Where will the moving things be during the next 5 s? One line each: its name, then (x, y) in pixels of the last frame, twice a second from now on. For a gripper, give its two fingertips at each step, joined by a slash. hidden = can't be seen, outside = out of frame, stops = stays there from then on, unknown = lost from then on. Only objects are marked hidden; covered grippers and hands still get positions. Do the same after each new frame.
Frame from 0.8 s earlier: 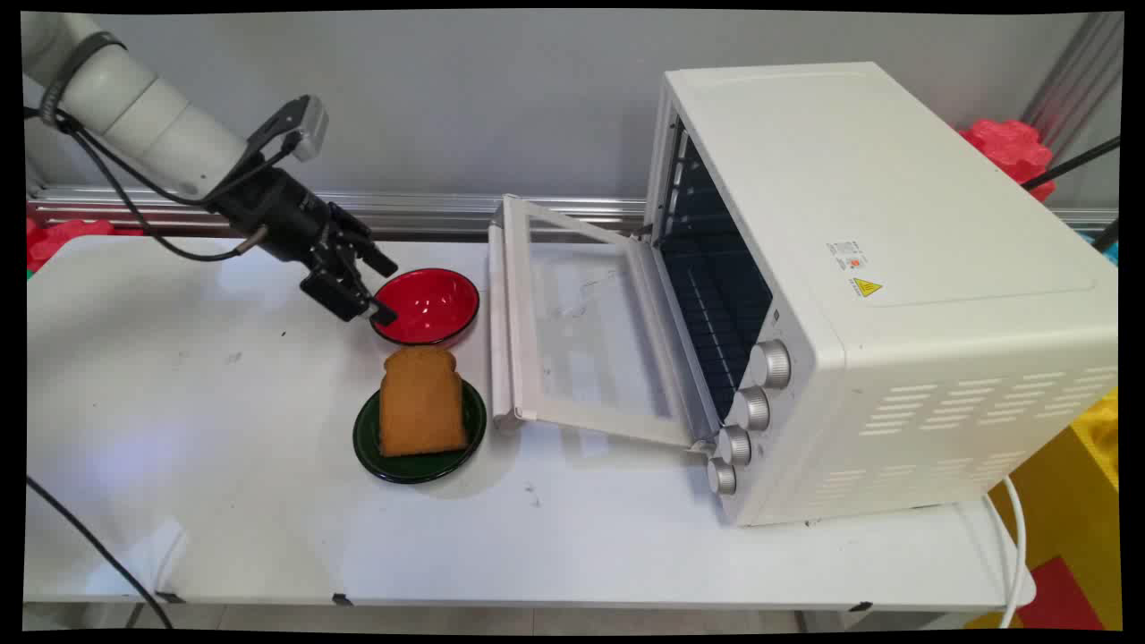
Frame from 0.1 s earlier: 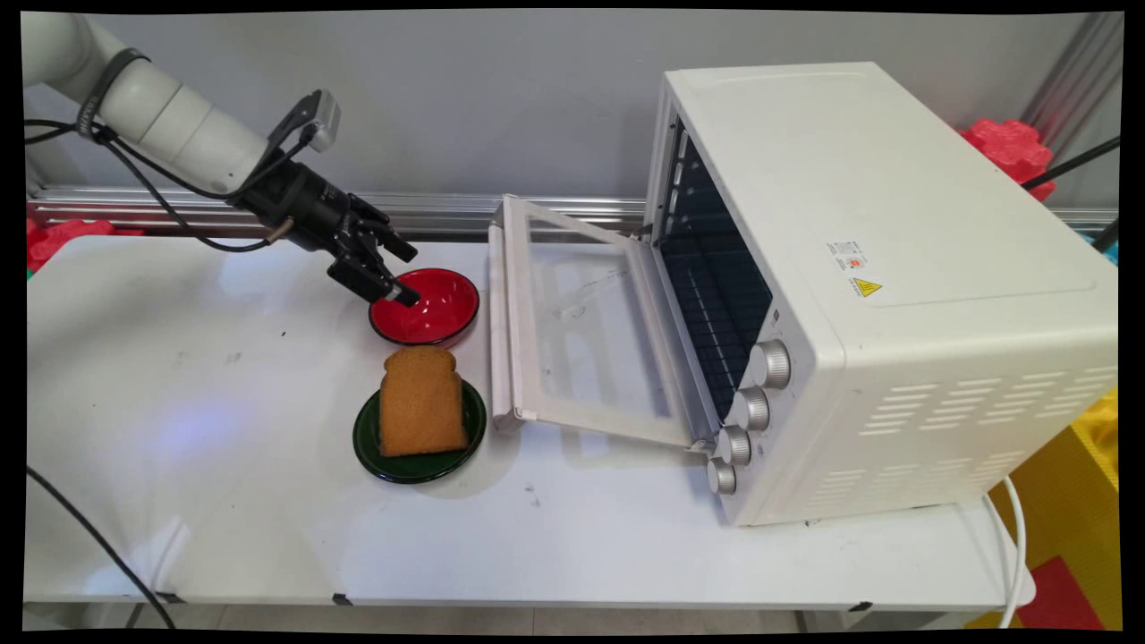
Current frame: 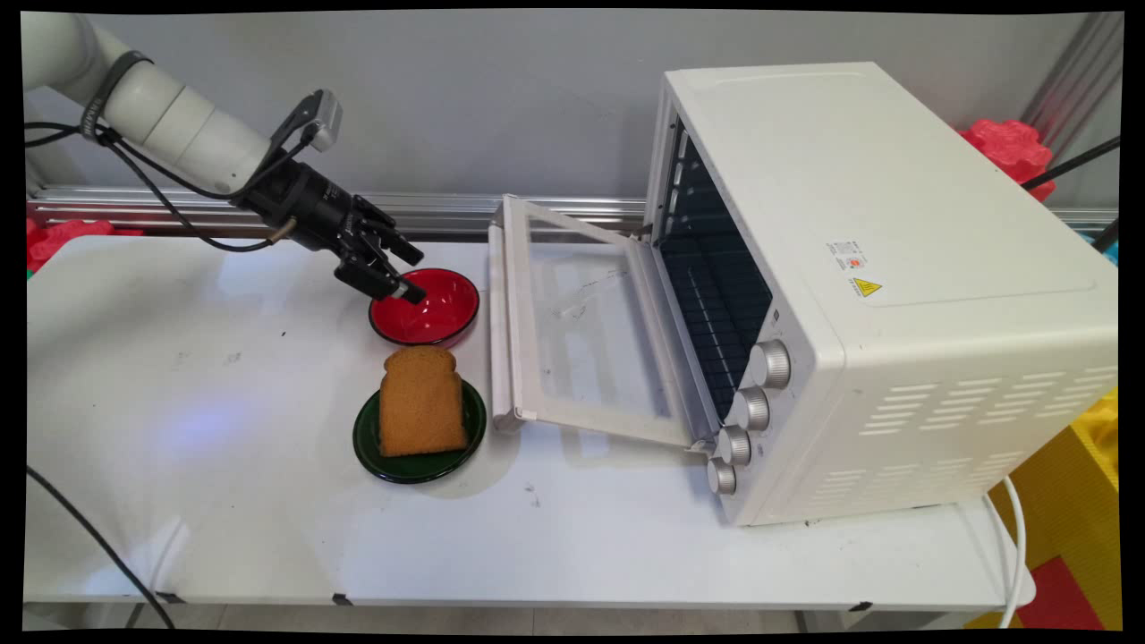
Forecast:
white oven door with glass window: (585, 320) (585, 320) (585, 320) (585, 320) (585, 320) (585, 320) (586, 318) (591, 313) (600, 304) (610, 295) (620, 286)
black robot gripper: (420, 299)/(420, 258) (428, 292)/(429, 272) (445, 297)/(447, 290) (471, 317)/(472, 309) (485, 327)/(486, 320) (493, 327)/(495, 320) (500, 321)/(501, 314) (505, 311)/(507, 304) (517, 293)/(519, 286) (530, 275)/(531, 267) (542, 258)/(544, 251)

